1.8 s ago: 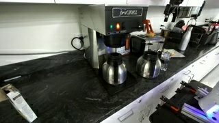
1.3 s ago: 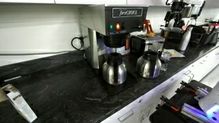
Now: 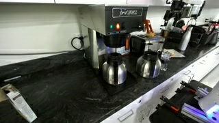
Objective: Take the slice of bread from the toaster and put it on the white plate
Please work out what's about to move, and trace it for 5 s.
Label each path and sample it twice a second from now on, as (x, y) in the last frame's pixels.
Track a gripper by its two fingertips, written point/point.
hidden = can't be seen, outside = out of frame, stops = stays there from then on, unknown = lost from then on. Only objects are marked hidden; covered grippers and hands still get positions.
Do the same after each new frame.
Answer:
gripper: (173, 26)/(166, 26) (171, 29)/(163, 30) (173, 29)/(163, 31) (171, 28)/(162, 30) (166, 30)/(157, 32) (165, 31)/(157, 32) (165, 31)/(157, 33) (162, 34)/(154, 35) (161, 32)/(153, 33) stops

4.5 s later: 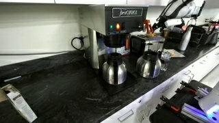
slice of bread: (150, 39) (150, 39) (150, 39) (150, 39) (150, 38) (150, 37) (151, 36) (153, 30) (157, 26) (167, 27) (179, 32)
gripper: (160, 31)/(152, 33) (159, 31)/(152, 33) (157, 32)/(150, 33) (155, 33)/(150, 34) (153, 33)/(151, 33) (153, 31)/(152, 31) (153, 31)/(152, 31) (156, 25)/(155, 25) (162, 20)/(161, 20) (171, 21)/(170, 22) (179, 24)/(178, 24)

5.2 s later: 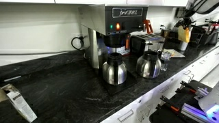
slice of bread: (184, 34) (189, 40) (189, 40) (191, 39) (188, 38) (182, 39) (179, 41) (179, 45) (176, 46) (173, 46) (173, 47)
gripper: (186, 28)/(184, 28) (190, 34)/(189, 34) (190, 34)/(189, 34) (192, 32)/(191, 33) (188, 31)/(186, 32) (180, 35)/(179, 36) (177, 37)/(176, 38) (176, 41)/(175, 42) (174, 42)/(174, 43) (171, 43)/(170, 43) (170, 43)/(169, 44)

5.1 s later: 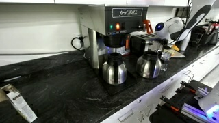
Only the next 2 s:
gripper: (170, 43)/(169, 44) (172, 42)/(168, 46) (173, 39)/(166, 46) (178, 34)/(169, 40) (185, 31)/(174, 36)

